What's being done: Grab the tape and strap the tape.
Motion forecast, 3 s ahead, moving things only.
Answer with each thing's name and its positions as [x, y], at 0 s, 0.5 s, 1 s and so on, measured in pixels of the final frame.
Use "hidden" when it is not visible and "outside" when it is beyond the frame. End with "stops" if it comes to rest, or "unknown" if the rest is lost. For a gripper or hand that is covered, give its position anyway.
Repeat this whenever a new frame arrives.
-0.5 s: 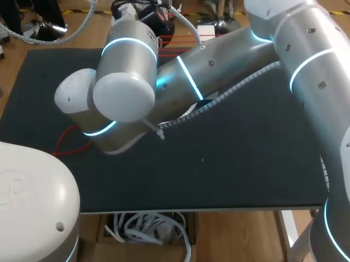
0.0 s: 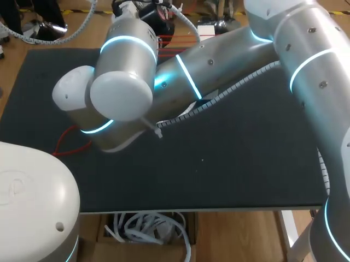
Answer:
red zip tie loop: hidden hidden hidden [147, 10] [126, 36] [97, 73] [72, 99]
robot's left gripper: outside outside outside outside [106, 27] [76, 74] [42, 96]

